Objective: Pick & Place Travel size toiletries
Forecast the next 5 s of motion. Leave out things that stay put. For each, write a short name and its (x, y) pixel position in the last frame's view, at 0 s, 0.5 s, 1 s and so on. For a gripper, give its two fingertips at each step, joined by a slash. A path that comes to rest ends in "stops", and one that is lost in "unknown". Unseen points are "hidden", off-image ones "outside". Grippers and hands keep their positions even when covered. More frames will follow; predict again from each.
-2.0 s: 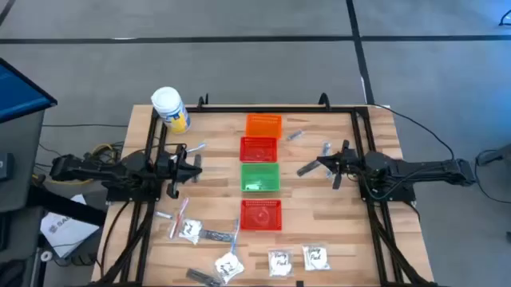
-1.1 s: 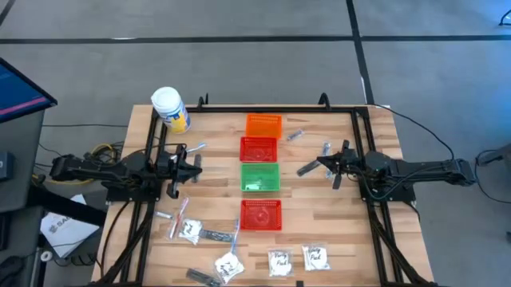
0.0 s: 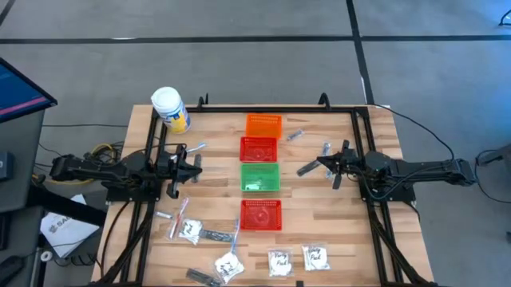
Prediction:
robot's left gripper: (203, 170)/(202, 171) (203, 170)/(202, 171) (203, 170)/(202, 171) (198, 165)/(198, 166) (195, 163)/(195, 164) (195, 163)/(195, 164) (195, 163)/(195, 164) (195, 163)/(195, 164) (183, 153)/(183, 154) (169, 148)/(168, 149) (187, 142)/(187, 143)

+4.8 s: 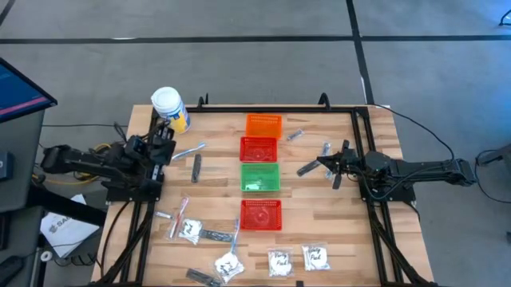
robot's left gripper: (177, 142)/(177, 143) (191, 145)/(191, 145) (182, 165)/(181, 166) stops
robot's right gripper: (317, 158)/(317, 158) (317, 158)/(317, 158) (317, 158)/(317, 158) (317, 158)/(317, 158) (317, 158)/(317, 158) (323, 148)/(323, 148) (330, 162)/(330, 162) (330, 210)/(329, 209) (341, 251)/(342, 250) (328, 255)/(334, 251) (320, 244)/(326, 240)

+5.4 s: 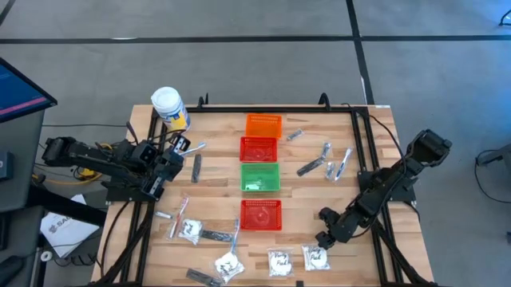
white face pack sachet: (315, 257) (317, 254) (317, 245) (313, 220) (305, 195) (292, 193) (278, 191) (267, 189) (259, 187) stops
robot's left gripper: (182, 166)/(181, 167) (182, 166)/(181, 167) (184, 167)/(183, 168) (186, 168)/(186, 169) (203, 157)/(202, 158) (247, 153)/(244, 164) (263, 160)/(258, 172) (258, 176)/(250, 190) (257, 179)/(249, 194) stops
robot's right gripper: (320, 246)/(326, 242) (322, 243)/(324, 242) (325, 237)/(325, 237) (322, 212)/(322, 212) (319, 177)/(319, 177) (333, 174)/(333, 174) (314, 194)/(314, 194) (284, 192)/(284, 192) (271, 191)/(271, 191) stops

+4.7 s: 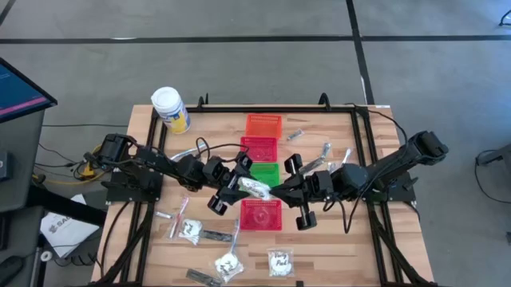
robot's left gripper: (256, 181)/(250, 193) (255, 184)/(251, 191) (250, 192)/(249, 193) (240, 197)/(240, 198) (248, 188)/(248, 189) stops
robot's right gripper: (269, 190)/(269, 190) (269, 188)/(269, 188) (268, 193)/(267, 189) (278, 205)/(275, 189) (277, 203)/(278, 187) (274, 189)/(277, 174) (274, 190)/(277, 176) (268, 190)/(271, 176) (269, 190)/(272, 177) (275, 196)/(276, 185) (271, 187)/(272, 176)

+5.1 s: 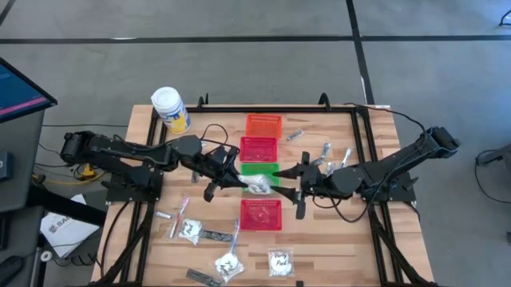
white face pack sachet: (256, 183) (258, 179) (258, 176) (256, 170) (259, 137) (263, 114) (266, 107) (268, 108) (264, 117) (270, 122) (276, 122)
robot's left gripper: (249, 184)/(249, 185) (251, 180)/(250, 181) (251, 179)/(250, 181) (241, 151)/(243, 160) (234, 149)/(235, 159) (236, 147)/(239, 159) (226, 138)/(233, 148) stops
robot's right gripper: (271, 187)/(273, 176) (271, 182)/(272, 176) (270, 175)/(271, 175) (269, 171)/(269, 171) (265, 140)/(265, 140) (265, 120)/(265, 120) (274, 101)/(274, 101) (272, 109)/(272, 109) (261, 118)/(261, 118) (274, 120)/(274, 120) (278, 123)/(278, 123)

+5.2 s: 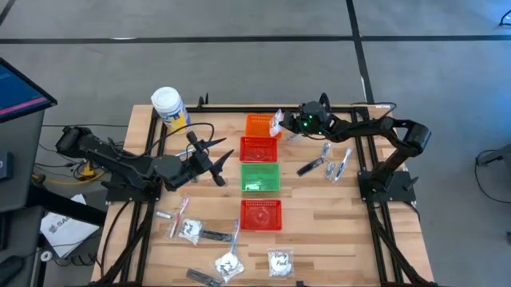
robot's right gripper: (279, 123)/(279, 123) (281, 126)/(281, 126) (280, 126)/(282, 127) (279, 124)/(284, 126) (277, 122)/(282, 123) (274, 127)/(274, 127) (274, 128)/(274, 128) (270, 127)/(270, 127) (278, 145)/(278, 145) (284, 177)/(284, 177) (302, 153)/(302, 152)

